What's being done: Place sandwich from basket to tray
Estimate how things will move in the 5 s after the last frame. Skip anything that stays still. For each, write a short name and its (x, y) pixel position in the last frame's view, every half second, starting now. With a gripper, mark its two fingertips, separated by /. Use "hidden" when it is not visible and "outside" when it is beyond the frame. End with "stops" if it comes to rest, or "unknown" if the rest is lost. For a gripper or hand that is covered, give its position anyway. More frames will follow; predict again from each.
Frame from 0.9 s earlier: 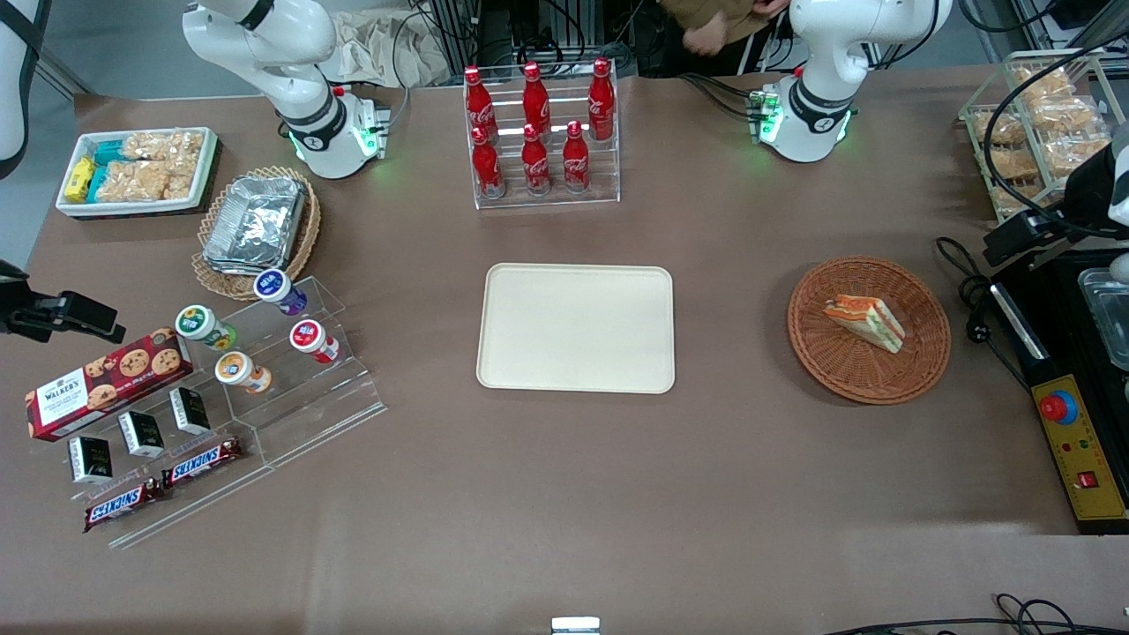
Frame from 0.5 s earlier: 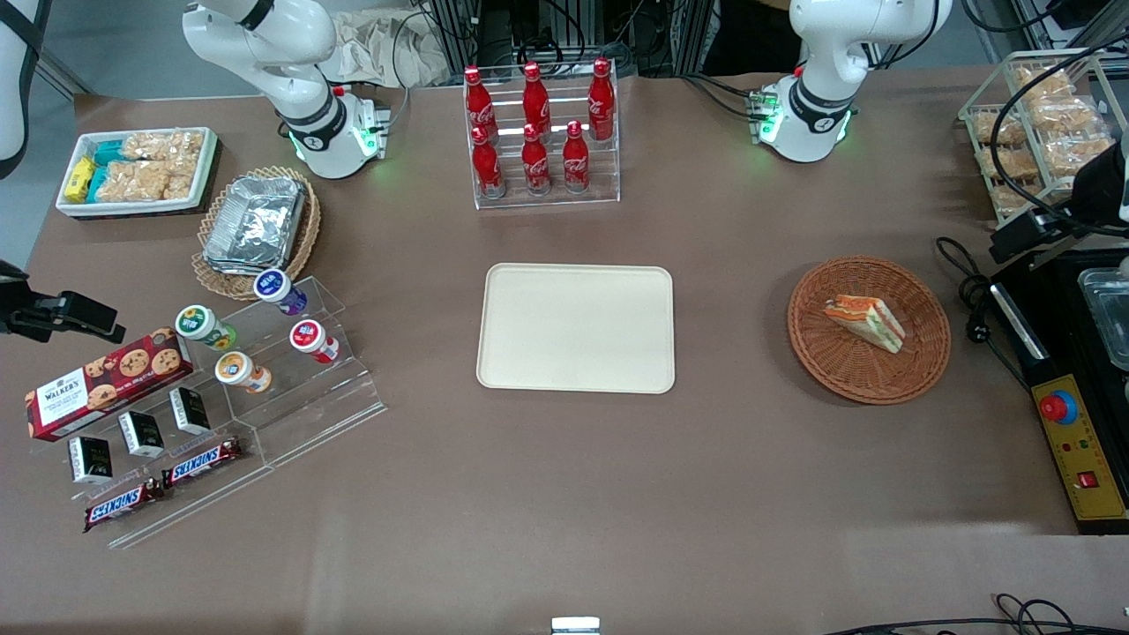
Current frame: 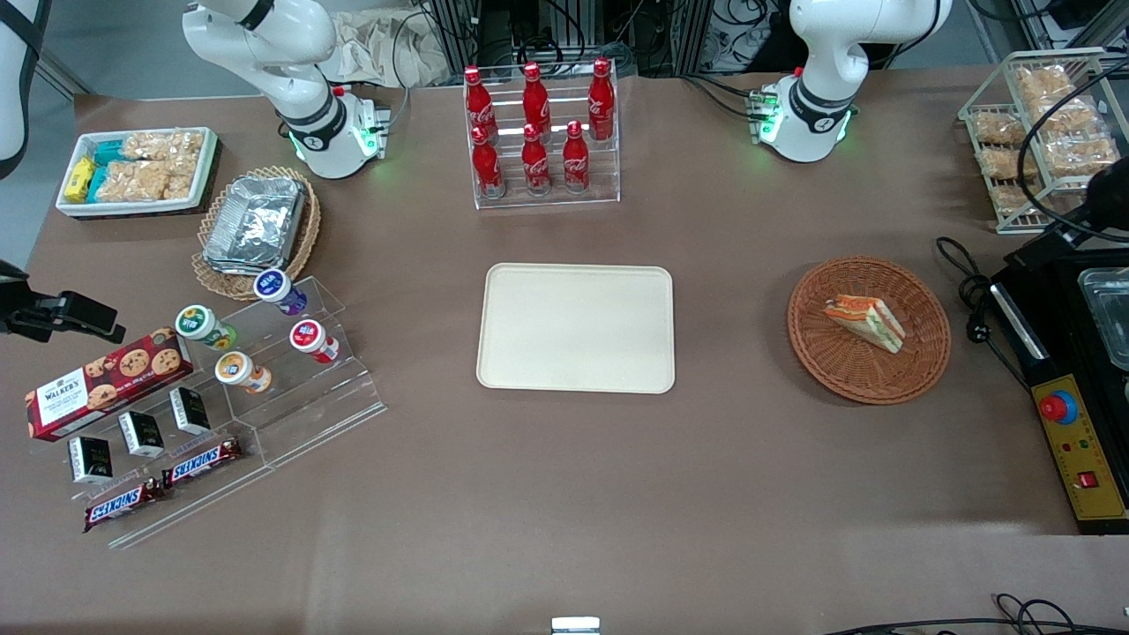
wrapped triangular sandwich: (866, 321) (866, 321) (866, 321) (866, 321) (870, 318) (888, 304) (931, 275) (900, 243) (789, 263) (734, 287) (679, 311)
gripper: (1011, 263)/(1059, 228) (949, 282)/(977, 242) (895, 320)/(914, 279) (871, 332)/(886, 294) (863, 324)/(871, 302) (874, 319)/(879, 306) (922, 276)/(931, 266) (890, 234)/(906, 227) (757, 240)/(774, 237) (658, 289)/(672, 288) (628, 313)/(640, 313)

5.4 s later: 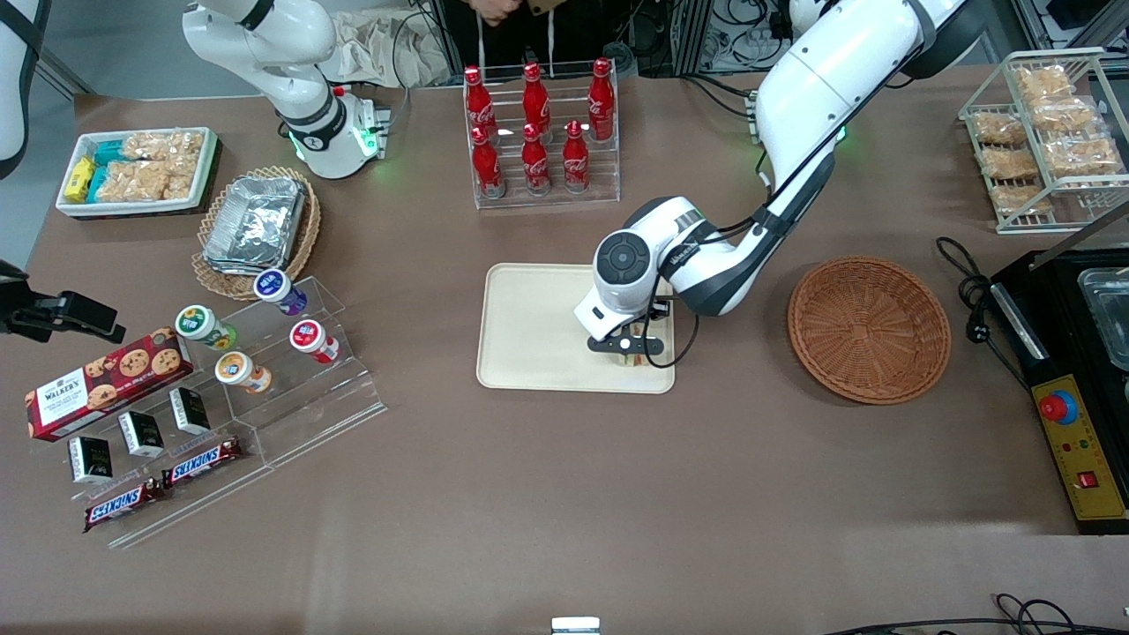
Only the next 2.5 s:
gripper: (628, 318)/(638, 318) (625, 321)/(645, 321) (612, 329)/(658, 325) (670, 317)/(726, 298) (840, 271)/(902, 243) (990, 227)/(1061, 207)

